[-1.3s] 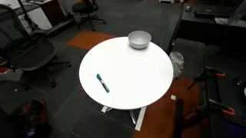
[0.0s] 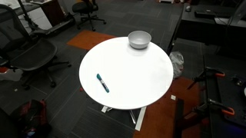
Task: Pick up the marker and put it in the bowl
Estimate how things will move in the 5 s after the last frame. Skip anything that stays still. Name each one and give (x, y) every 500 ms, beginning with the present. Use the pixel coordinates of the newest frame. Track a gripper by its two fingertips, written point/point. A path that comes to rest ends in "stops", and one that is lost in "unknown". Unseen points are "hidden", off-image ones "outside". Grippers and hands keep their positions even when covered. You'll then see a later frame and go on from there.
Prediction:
gripper: outside/(193, 3) (164, 10)/(155, 24) (138, 35)/(124, 49) (119, 49)/(103, 61) (111, 59)/(95, 70) (109, 67)/(94, 77) (109, 72)/(95, 81) (109, 73)/(95, 82) (109, 75)/(96, 84) stops

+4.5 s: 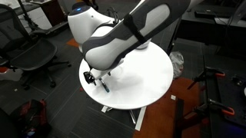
teal marker: (103, 83) (103, 83) (103, 83) (104, 83) (104, 71) (115, 45) (131, 34) (135, 35) (138, 38) (140, 39) (138, 40)
gripper: (109, 75)/(96, 84) (109, 75)/(96, 84) (107, 79)/(99, 84) (104, 81)/(102, 83) (104, 71)/(102, 73) (114, 43)/(111, 45) (130, 31)/(128, 32) (138, 29)/(135, 30) (140, 28)/(137, 29) (141, 27)/(134, 30) (142, 24)/(131, 29)

